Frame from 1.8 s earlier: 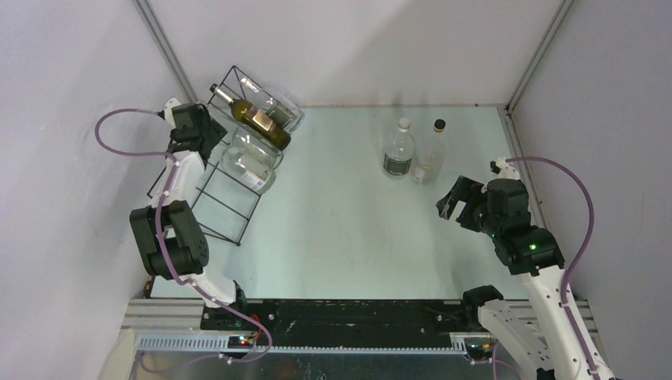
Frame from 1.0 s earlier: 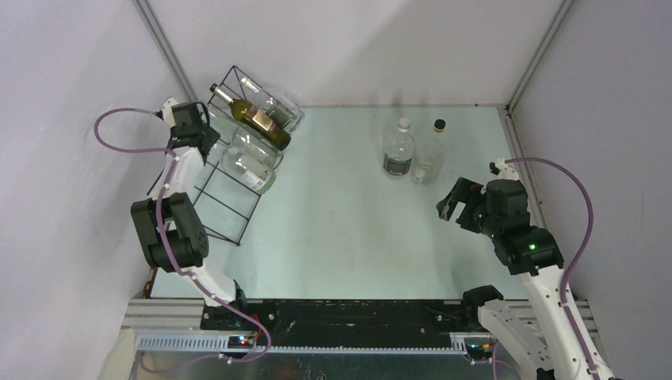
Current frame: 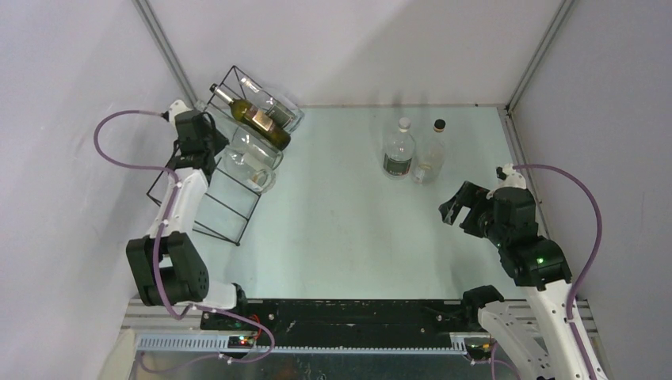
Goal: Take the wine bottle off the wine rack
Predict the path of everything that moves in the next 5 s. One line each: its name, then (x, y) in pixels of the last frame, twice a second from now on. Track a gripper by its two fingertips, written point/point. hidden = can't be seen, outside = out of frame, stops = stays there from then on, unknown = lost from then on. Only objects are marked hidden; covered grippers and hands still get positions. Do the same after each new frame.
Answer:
clear round bottle with black cap: (246, 167) (257, 170) (266, 173) (286, 179) (323, 203) (345, 219) (359, 230) (365, 234) stops
robot's left gripper: (213, 140)/(220, 135) (235, 140)/(244, 137) (244, 142)/(253, 139) (273, 147)/(283, 146) (319, 171)/(328, 173) (346, 191)/(356, 195) (363, 204)/(372, 209) (364, 206)/(382, 214) (363, 191)/(394, 204) (299, 158)/(333, 162) (233, 197)/(268, 197)
robot's right gripper: (442, 206)/(470, 216) (443, 210)/(471, 220) (443, 212)/(472, 222) (443, 213)/(471, 223) (445, 214)/(473, 224) (444, 214)/(472, 224) (444, 214)/(472, 225) (443, 216)/(471, 226) (441, 217)/(470, 226) (420, 209)/(450, 210) (362, 204)/(394, 196)

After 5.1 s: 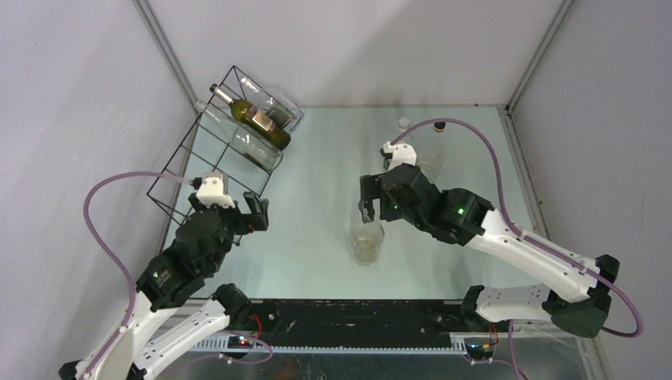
clear round bottle with black cap: (366, 235) (366, 235) (366, 235) (368, 235) (409, 223) (448, 199) (461, 178) (460, 166) stops
robot's left gripper: (232, 200)/(266, 200) (228, 211)/(262, 210) (227, 210)/(261, 210) (226, 210)/(261, 209) (227, 214)/(262, 214) (225, 214)/(260, 214) (225, 214)/(259, 214) (224, 214)/(259, 214) (224, 214)/(259, 214) (229, 211)/(263, 212) (242, 173)/(278, 174)
robot's right gripper: (361, 204)/(393, 197) (355, 210)/(381, 204) (358, 213)/(375, 209) (365, 211)/(376, 209) (410, 199)/(420, 198) (469, 171)/(479, 174) (474, 148)/(484, 151) (469, 138)/(478, 140) (461, 129)/(483, 135) (484, 110)/(509, 118) (495, 141)/(521, 147)

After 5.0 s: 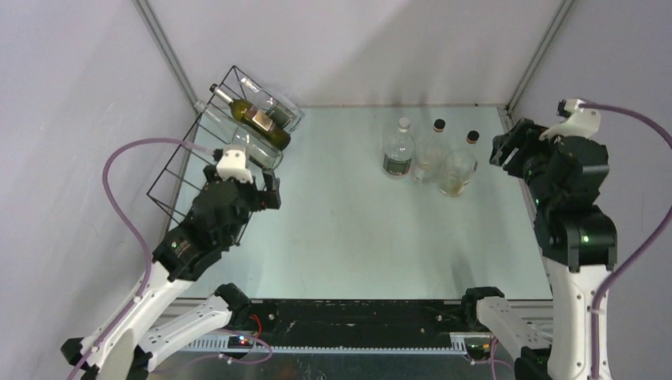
robot's left gripper: (242, 177)/(278, 179) (232, 156)/(264, 149) (217, 142)/(245, 128) (209, 130)/(231, 111) (213, 119)/(230, 103) (210, 121)/(226, 106) (210, 121)/(225, 108) (211, 120)/(224, 107) (210, 119)/(225, 106) (212, 116)/(220, 108) (212, 117)/(219, 109)
robot's right gripper: (497, 137)/(523, 144) (454, 192)/(473, 194) (409, 228)/(427, 226) (396, 236)/(414, 233) (394, 232)/(414, 230) (395, 233)/(414, 230) (392, 233)/(412, 230) stops

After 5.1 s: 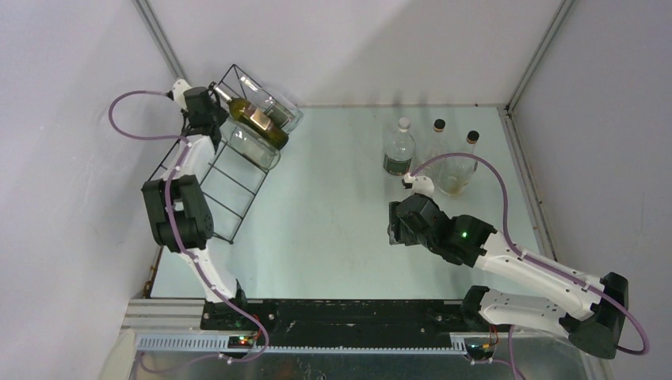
tall clear uncapped bottle: (243, 140) (248, 141) (261, 148) (274, 165) (303, 185) (340, 215) (360, 235) (364, 239) stops
robot's left gripper: (212, 117)/(219, 109) (224, 115)/(233, 109) (241, 120)/(251, 115) (256, 135)/(267, 132) (291, 149)/(303, 149) (345, 183)/(357, 188) (369, 208)/(381, 214) (364, 201)/(385, 208) (359, 193)/(392, 205) (323, 146)/(359, 156) (234, 179)/(269, 178)
robot's right gripper: (390, 229)/(409, 227) (396, 230)/(416, 228) (404, 233)/(424, 231) (412, 234)/(431, 233) (420, 232)/(440, 232) (420, 233)/(439, 233) (416, 232)/(436, 233) (411, 234)/(436, 233) (411, 234)/(438, 232) (403, 232)/(431, 225) (363, 229)/(389, 215)

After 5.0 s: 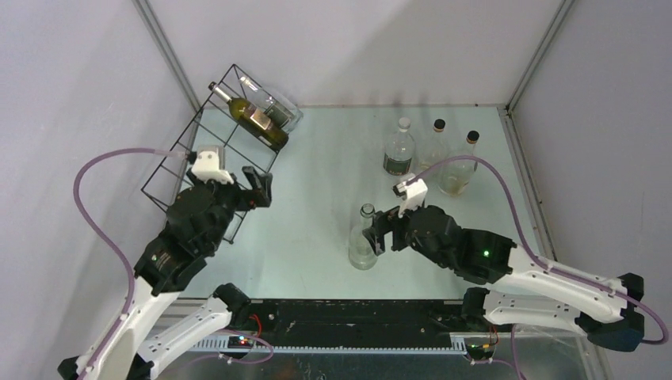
tall clear uncapped bottle: (364, 239) (364, 239) (364, 239) (372, 237) (385, 232) (423, 206) (433, 189) (436, 178) stops
robot's left gripper: (235, 174)/(271, 174) (222, 205)/(257, 206) (223, 211)/(258, 212) (224, 211)/(259, 212) (224, 211)/(259, 211) (223, 211)/(258, 211) (223, 211)/(258, 211) (223, 211)/(258, 211) (223, 211)/(258, 211) (226, 211)/(260, 212) (244, 177)/(279, 178)
robot's right gripper: (365, 230)/(392, 216) (351, 222)/(375, 210) (350, 219)/(371, 210) (360, 212)/(372, 207) (376, 206)/(388, 203) (424, 177)/(436, 177) (437, 158)/(449, 159) (439, 145)/(451, 145) (436, 130)/(460, 131) (456, 124)/(488, 127) (472, 172)/(501, 176)

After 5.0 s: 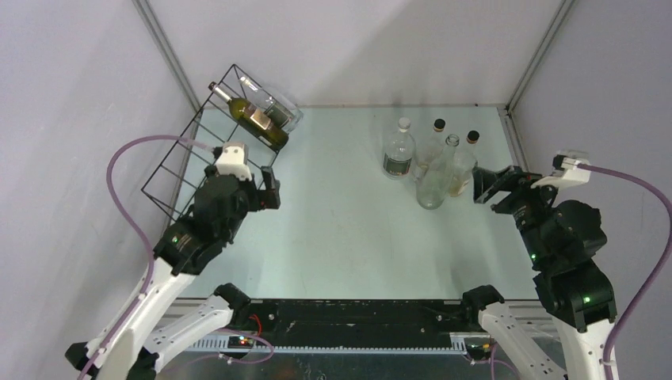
dark green wine bottle: (252, 118) (252, 118) (252, 118) (252, 118) (252, 118) (252, 118) (252, 118) (252, 118) (253, 118) (259, 119) (271, 123)
robot's left gripper: (243, 181)/(278, 181) (224, 141)/(256, 132) (222, 110)/(251, 98) (218, 104)/(240, 86) (218, 104)/(236, 86) (225, 108)/(240, 93) (225, 101)/(238, 88) (227, 99)/(236, 91) (228, 99)/(233, 93) (238, 99)/(245, 95) (257, 100)/(266, 98)
robot's right gripper: (475, 166)/(505, 170) (452, 212)/(476, 216) (446, 221)/(468, 225) (443, 222)/(465, 227) (445, 220)/(468, 226) (445, 220)/(468, 226) (445, 220)/(468, 226) (445, 219)/(468, 225) (445, 219)/(468, 225) (445, 221)/(467, 226) (448, 226)/(470, 231)

